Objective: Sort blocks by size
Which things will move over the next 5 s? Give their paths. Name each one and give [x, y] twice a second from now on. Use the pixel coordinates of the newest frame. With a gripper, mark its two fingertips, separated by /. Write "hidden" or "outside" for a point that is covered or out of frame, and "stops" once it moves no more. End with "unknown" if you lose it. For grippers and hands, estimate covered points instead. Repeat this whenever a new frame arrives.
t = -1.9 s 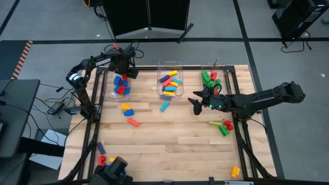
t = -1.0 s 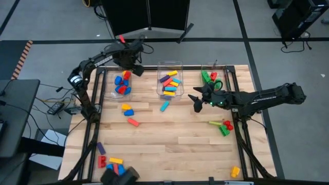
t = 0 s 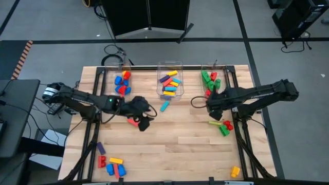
lime green bar block: [215, 123] hidden hidden hidden hidden [200, 107] hidden hidden hidden [176, 88] [176, 88]
robot's left gripper: [151, 110]/[154, 119] [152, 114]/[155, 123] [152, 114]/[155, 123] [152, 114]/[155, 123] [154, 114]/[157, 122] [149, 107]/[152, 116] [136, 103]/[139, 112] [124, 98]/[126, 108] [120, 98]/[122, 107] [120, 94]/[122, 103] [127, 93]/[130, 102]
robot's right gripper: [216, 108]/[221, 100] [213, 122]/[216, 114] [214, 126]/[216, 119] [214, 125]/[215, 121] [212, 122]/[213, 119] [204, 114]/[205, 111] [183, 96]/[184, 93] [167, 81]/[169, 78] [169, 88]/[173, 83] [169, 82]/[175, 75] [178, 88]/[183, 82]

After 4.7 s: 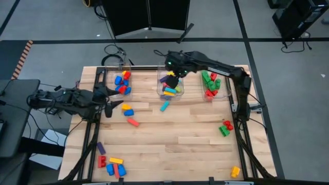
robot's left gripper: [121, 93]/[124, 101] [132, 97]/[135, 105] [121, 117]/[128, 123] [109, 141]/[118, 144] [100, 153]/[105, 161] [95, 161]/[97, 171] [106, 154]/[109, 163] [110, 144]/[116, 152] [109, 145]/[117, 148] [111, 147]/[118, 149] [112, 147]/[117, 149]
robot's right gripper: [171, 80]/[177, 73] [188, 96]/[193, 90] [204, 113]/[209, 108] [203, 120]/[207, 114] [200, 121]/[204, 115] stops

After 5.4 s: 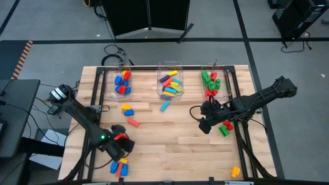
large red studded brick: hidden [144, 125] [162, 104] [178, 93] [190, 91] [191, 90] [191, 90] [191, 90] [191, 90] [194, 86] [205, 79]
robot's left gripper: [124, 140]/[128, 142] [145, 125]/[148, 128] [164, 104]/[167, 108] [180, 95]/[181, 99] [193, 93]/[193, 97] [194, 93]/[194, 97] [194, 93]/[194, 97] [194, 93]/[194, 97] [194, 93]/[194, 99] [192, 86]/[192, 92] [188, 83]/[188, 87]
robot's right gripper: [198, 121]/[201, 114] [190, 125]/[193, 119] [194, 116]/[196, 110] [191, 102]/[193, 98] [189, 93]/[192, 89] [190, 91]/[191, 87] [189, 91]/[191, 87] [189, 92]/[191, 88] [189, 92]/[191, 88] [193, 87]/[195, 83] [201, 78]/[205, 75]

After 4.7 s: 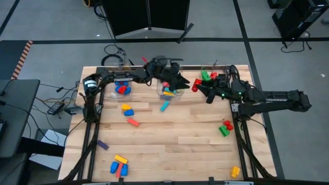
large red studded brick: [196, 85] [211, 75] [219, 86] [219, 91] [218, 92] [217, 92] hidden [217, 92] stops
robot's left gripper: [190, 83]/[190, 88] [188, 84]/[187, 88] [187, 86]/[186, 90] [187, 88]/[186, 91] [172, 78]/[174, 86] [141, 77]/[148, 85] [127, 99]/[135, 105] [115, 112]/[122, 119] [125, 105]/[128, 115] [137, 109]/[139, 118] [138, 114]/[137, 123]
robot's right gripper: [196, 84]/[198, 81] [207, 75]/[212, 73] [216, 83]/[222, 82] [217, 88]/[223, 87] [214, 91]/[221, 89] [213, 87]/[221, 86] [210, 88]/[216, 85] [199, 108]/[204, 101] [193, 118]/[198, 110] [193, 124]/[197, 117] [191, 122]/[196, 116]

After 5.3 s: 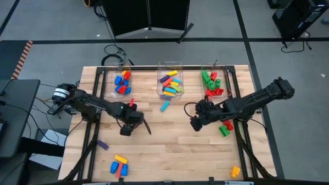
red bar block: hidden [133, 123] [146, 107] [159, 91] [172, 79] [173, 82] hidden [170, 84] stops
robot's left gripper: [134, 118]/[132, 126] [133, 119]/[131, 125] [136, 118]/[135, 122] [155, 97]/[155, 100] [170, 79]/[171, 82] [172, 83]/[173, 86] [171, 84]/[172, 87] [170, 82]/[172, 86] [169, 78]/[172, 83] [168, 78]/[170, 83] [173, 88]/[175, 94]
robot's right gripper: [190, 119]/[196, 114] [189, 115]/[194, 110] [189, 116]/[194, 110] [189, 117]/[194, 112] [189, 117]/[194, 112] [189, 116]/[195, 112] [188, 113]/[194, 110] [188, 113]/[194, 109] [189, 113]/[195, 109] [197, 118]/[203, 114] [206, 131]/[212, 127]

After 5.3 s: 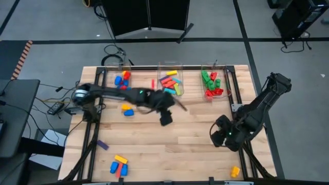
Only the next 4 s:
robot's left gripper: [169, 106]/[172, 113] [150, 118]/[152, 125] [137, 112]/[139, 118] [137, 105]/[140, 111] stops
robot's right gripper: [212, 137]/[217, 133] [218, 148]/[224, 144] [218, 161]/[224, 155] [228, 166]/[236, 163] [235, 173]/[241, 164] [236, 179]/[241, 168] [234, 178]/[240, 166] stops

